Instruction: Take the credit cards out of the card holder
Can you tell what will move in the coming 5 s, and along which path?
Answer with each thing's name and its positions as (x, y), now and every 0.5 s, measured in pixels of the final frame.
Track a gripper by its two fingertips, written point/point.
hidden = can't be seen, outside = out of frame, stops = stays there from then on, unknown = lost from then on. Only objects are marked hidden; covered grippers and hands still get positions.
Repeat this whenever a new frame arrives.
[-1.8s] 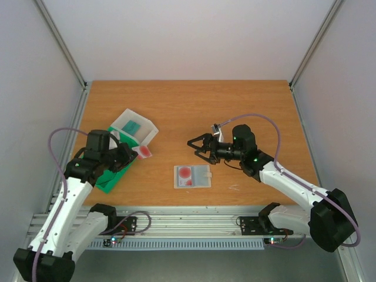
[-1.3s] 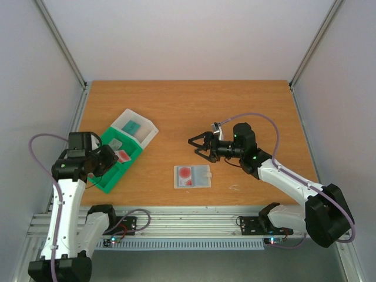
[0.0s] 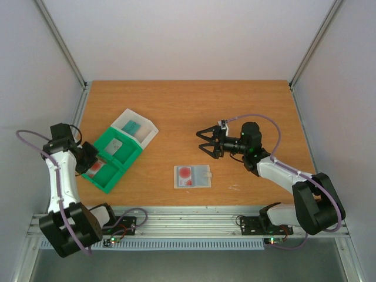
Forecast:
robot's left gripper: (96, 159)/(96, 159) (95, 160)/(95, 160) (95, 159)/(95, 159) (93, 159)/(93, 159) (89, 160)/(90, 159) (84, 162)/(93, 153) (98, 147)/(110, 133) (127, 151)/(136, 143) (155, 156)/(161, 153) (173, 171)/(177, 170) (180, 173)/(181, 172)
robot's right gripper: (197, 134)/(199, 146) (198, 134)/(200, 146) (199, 133)/(201, 145) (199, 134)/(201, 146) (199, 135)/(201, 146) (199, 136)/(203, 147) (205, 143)/(214, 152) (200, 159)/(207, 163) (193, 171)/(198, 173) (191, 174)/(196, 176) (191, 175)/(194, 176)

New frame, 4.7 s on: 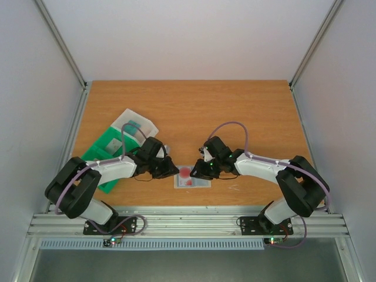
white card with red circles: (185, 176) (186, 176) (186, 176) (186, 176) (187, 176) (188, 176) (190, 176) (195, 174) (199, 173) (202, 171) (197, 165)
robot's left gripper: (177, 172)/(179, 171) (179, 174)/(180, 173) (179, 174)/(180, 174) (179, 174)/(180, 173) (178, 174)/(180, 174) (178, 174)/(180, 174) (178, 174)/(180, 174) (178, 174)/(179, 174) (178, 174)/(179, 174) (176, 172)/(183, 169) (182, 163)/(187, 158)
robot's right gripper: (191, 175)/(195, 176) (191, 175)/(194, 176) (190, 176)/(192, 177) (191, 176)/(191, 176) (193, 176)/(193, 176) (195, 176)/(195, 176) (193, 176)/(195, 176) (195, 174)/(195, 174) (203, 171)/(203, 171) (207, 170)/(207, 170) (202, 163)/(202, 163)

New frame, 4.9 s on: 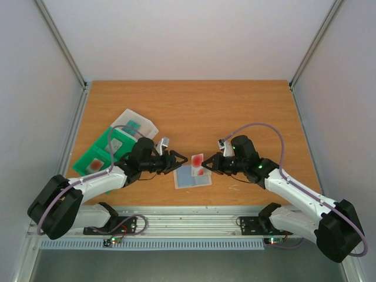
white card with red circles: (197, 165) (195, 162) (193, 163) (191, 168) (188, 175) (187, 178) (186, 175) (184, 161) (181, 148) (180, 142) (179, 143)
robot's left gripper: (181, 164)/(187, 160) (189, 157)/(190, 155) (191, 155)/(191, 155) (189, 160)/(189, 160) (187, 168)/(187, 168) (187, 171)/(187, 171) (185, 170)/(186, 170) (165, 155)/(171, 153) (159, 156)/(164, 152) (167, 152)/(169, 148) (167, 150)/(168, 148)
robot's right gripper: (203, 164)/(203, 164) (199, 160)/(199, 160) (199, 162)/(201, 164) (202, 159)/(206, 159) (198, 165)/(202, 165) (194, 171)/(197, 171) (193, 170)/(193, 170) (191, 158)/(191, 158) (193, 142)/(193, 142) stops

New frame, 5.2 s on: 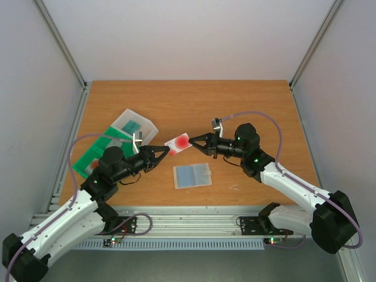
white card with red circles: (179, 145) (177, 146) (170, 147) (147, 151) (122, 157) (108, 165) (101, 164) (94, 168) stops
robot's left gripper: (168, 149)/(169, 148) (168, 148)/(168, 148) (162, 151)/(162, 150) (141, 149)/(141, 149) (115, 157)/(115, 157) (105, 165)/(105, 165) (98, 161)/(98, 161) (90, 160)/(90, 160) (91, 158)/(91, 158) (92, 158)/(92, 158) (88, 159)/(89, 158)
robot's right gripper: (189, 141)/(189, 141) (189, 142)/(189, 143) (190, 144)/(195, 152) (190, 147)/(197, 155) (190, 150)/(196, 157) (190, 149)/(195, 157) stops

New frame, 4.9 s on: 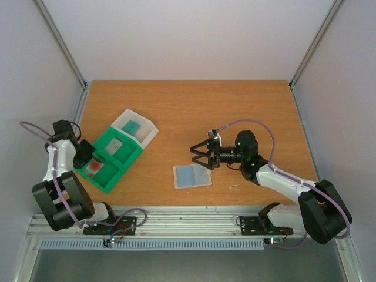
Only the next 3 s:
robot's left gripper: (89, 158)/(90, 158) (84, 160)/(86, 158) (79, 160)/(87, 151) (92, 155)/(103, 141) (114, 156)/(122, 148) (127, 160)/(137, 152) (135, 148)/(148, 146)
robot's right gripper: (191, 149)/(193, 159) (191, 149)/(193, 159) (192, 150)/(194, 160) (196, 148)/(205, 156) (205, 162)/(222, 166) (209, 161)/(227, 165) (225, 139)/(245, 140)

